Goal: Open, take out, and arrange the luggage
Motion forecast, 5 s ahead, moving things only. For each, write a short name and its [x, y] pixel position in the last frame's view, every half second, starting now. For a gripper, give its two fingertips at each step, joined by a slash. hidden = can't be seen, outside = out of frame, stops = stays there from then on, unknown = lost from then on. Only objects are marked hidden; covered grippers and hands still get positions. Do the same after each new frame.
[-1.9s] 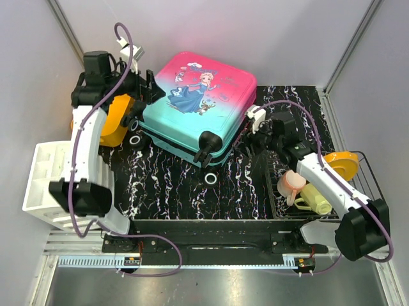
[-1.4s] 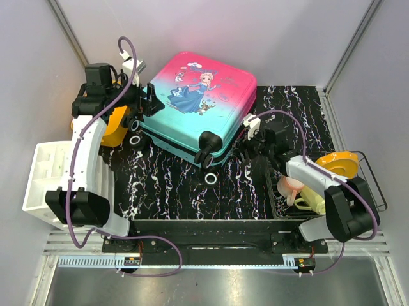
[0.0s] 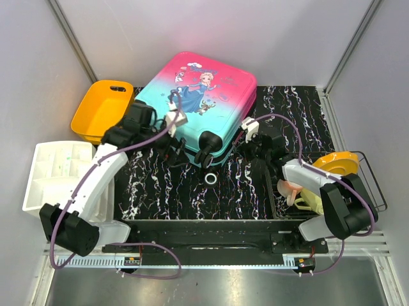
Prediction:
robot's left gripper: [179, 145]/[189, 160] [186, 149]/[197, 163] [191, 149]/[203, 163] [200, 153]/[209, 161] [194, 156]/[202, 165] [174, 159]/[180, 170] [165, 162]/[170, 172] [165, 162]/[170, 171] [164, 162]/[169, 171] [157, 160]/[162, 169] [142, 165]/[147, 171]
robot's right gripper: [236, 149]/[236, 149] [232, 148]/[232, 148] [231, 147]/[231, 147] [234, 146]/[234, 146] [239, 145]/[239, 145] [250, 142]/[250, 142] [249, 138]/[249, 138] [245, 138]/[246, 137] [247, 137]/[247, 137] [262, 126]/[262, 126] [259, 116]/[259, 116]

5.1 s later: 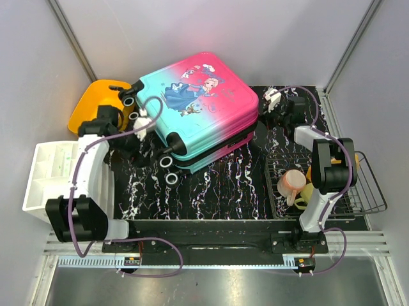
robot's left gripper: [140, 150]/[151, 164] [135, 123]/[150, 121] [144, 108]/[157, 103] [146, 101]/[156, 98] [149, 98]/[159, 97] [168, 87]/[180, 95] [185, 89]/[194, 99] [182, 88]/[191, 99] [179, 85]/[188, 96] [144, 92]/[159, 94] [151, 92]/[162, 90]
robot's right gripper: [258, 117]/[258, 117] [256, 122]/[256, 122] [250, 139]/[250, 139] [251, 129]/[251, 129] [250, 124]/[250, 124] [237, 161]/[237, 161] [241, 150]/[241, 150] [246, 133]/[246, 133] [245, 113]/[245, 113] [244, 114]/[244, 114] [243, 124]/[243, 124]

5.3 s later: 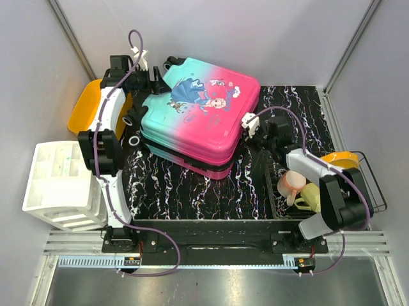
pink and teal suitcase: [198, 117] [199, 119] [199, 119] [199, 119] [199, 119] [199, 119] [198, 119] [197, 120] [196, 120] [196, 124] [197, 129]
robot's left gripper: [161, 90]/[172, 91] [164, 86]/[176, 92] [159, 88]/[173, 94] [121, 122]/[138, 112] [124, 124]/[134, 107] [136, 119]/[142, 102] [136, 114]/[140, 104] [134, 113]/[139, 104] [135, 112]/[141, 103] [136, 111]/[143, 103] [141, 105]/[148, 99]
robot's right gripper: [241, 140]/[241, 140] [253, 138]/[253, 138] [250, 137]/[250, 137] [249, 134]/[249, 134] [249, 134]/[249, 134] [249, 134]/[249, 134] [247, 137]/[247, 137] [252, 135]/[252, 135] [264, 114]/[264, 114] [259, 107]/[259, 107] [261, 131]/[261, 131]

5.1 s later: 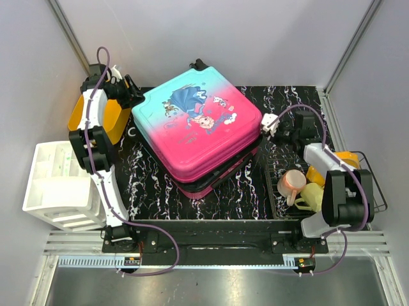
pink and teal suitcase: [197, 130] [197, 129] [198, 128] [199, 126] [199, 125] [200, 123] [202, 125] [206, 129] [207, 132] [204, 131] [202, 130]
robot's left gripper: [141, 105]/[148, 99] [140, 105]/[148, 100] [140, 105]/[149, 99] [142, 104]/[150, 99] [144, 102]/[152, 97] [142, 102]/[151, 96] [143, 101]/[152, 96] [150, 109]/[158, 103] [141, 116]/[148, 108] [131, 104]/[131, 103] [131, 109]/[137, 101]
robot's right gripper: [261, 133]/[261, 133] [261, 124]/[261, 124] [263, 119]/[263, 119] [253, 114]/[253, 114] [250, 117]/[250, 117] [249, 108]/[249, 108] [253, 108]/[262, 100] [267, 82]/[283, 72] [267, 110]/[281, 105] [251, 127]/[263, 125] [251, 125]/[265, 118]

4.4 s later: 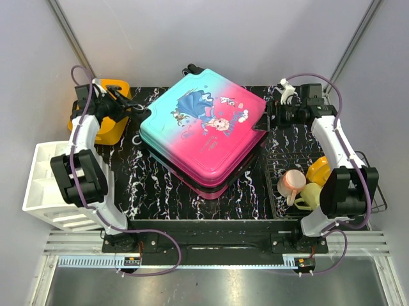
pink and teal suitcase: [204, 132] [202, 130] [204, 129] [204, 129] [205, 128] [218, 122] [231, 119] [234, 119] stops
robot's left gripper: [130, 112]/[136, 105] [130, 109]/[135, 104] [139, 102]/[146, 94] [127, 98]/[140, 87] [128, 138]/[141, 124] [150, 120]/[162, 109] [172, 107]/[184, 98] [166, 106]/[170, 102] [174, 121]/[177, 117] [180, 122]/[185, 117] [178, 122]/[189, 116]
robot's right gripper: [253, 128]/[266, 126] [250, 125]/[263, 122] [257, 133]/[271, 121] [258, 137]/[273, 126] [259, 134]/[275, 123] [264, 135]/[280, 122] [254, 129]/[270, 112] [244, 115]/[259, 97] [243, 120]/[257, 103] [243, 121]/[256, 104] [239, 117]/[253, 98]

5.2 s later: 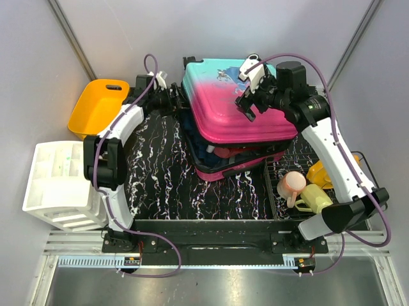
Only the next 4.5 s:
pink and teal suitcase: [238, 117] [241, 112] [242, 109] [244, 105] [252, 101] [270, 99] [301, 96] [310, 96] stops
robot's left gripper: [179, 112]/[191, 107] [191, 87]/[203, 84] [196, 88]/[208, 84] [188, 102]/[200, 94] [178, 143]/[190, 134] [196, 130]/[198, 129] [217, 119]/[219, 118] [217, 124]/[226, 121] [205, 104]/[221, 102] [160, 103]/[178, 105]
robot's right gripper: [238, 108]/[253, 87] [212, 113]/[220, 86] [215, 103]/[215, 79] [235, 78]/[234, 70] [264, 59]/[266, 51] [315, 49]/[320, 41] [384, 48]/[391, 41] [380, 55]/[404, 38] [357, 60]/[387, 44] [302, 87]/[327, 68]

